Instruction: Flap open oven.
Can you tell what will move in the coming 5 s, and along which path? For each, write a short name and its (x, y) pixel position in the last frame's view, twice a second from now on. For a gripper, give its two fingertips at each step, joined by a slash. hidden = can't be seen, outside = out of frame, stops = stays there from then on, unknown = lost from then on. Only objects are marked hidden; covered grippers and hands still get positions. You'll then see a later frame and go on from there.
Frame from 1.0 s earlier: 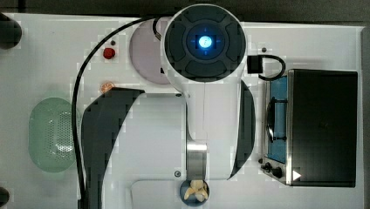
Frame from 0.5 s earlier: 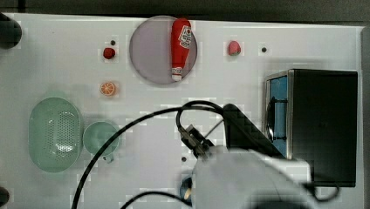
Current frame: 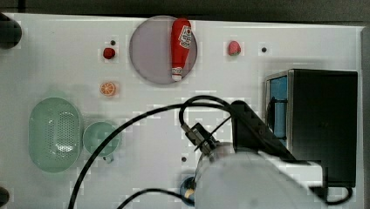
blue oven door with black handle: (277, 119) (277, 119) (277, 119) (277, 119) (277, 119) (277, 119) (277, 119) (277, 119) (276, 119) (260, 118) (247, 118)
gripper: (222, 158)/(208, 142) (218, 156)/(209, 146) (243, 135)/(233, 128) (264, 136)/(253, 132) (283, 131)/(273, 129) (287, 127)/(277, 125) (283, 126)/(274, 125) (283, 126)/(274, 124) (276, 123)/(267, 122) (252, 118)/(244, 118) (229, 120)/(221, 121)

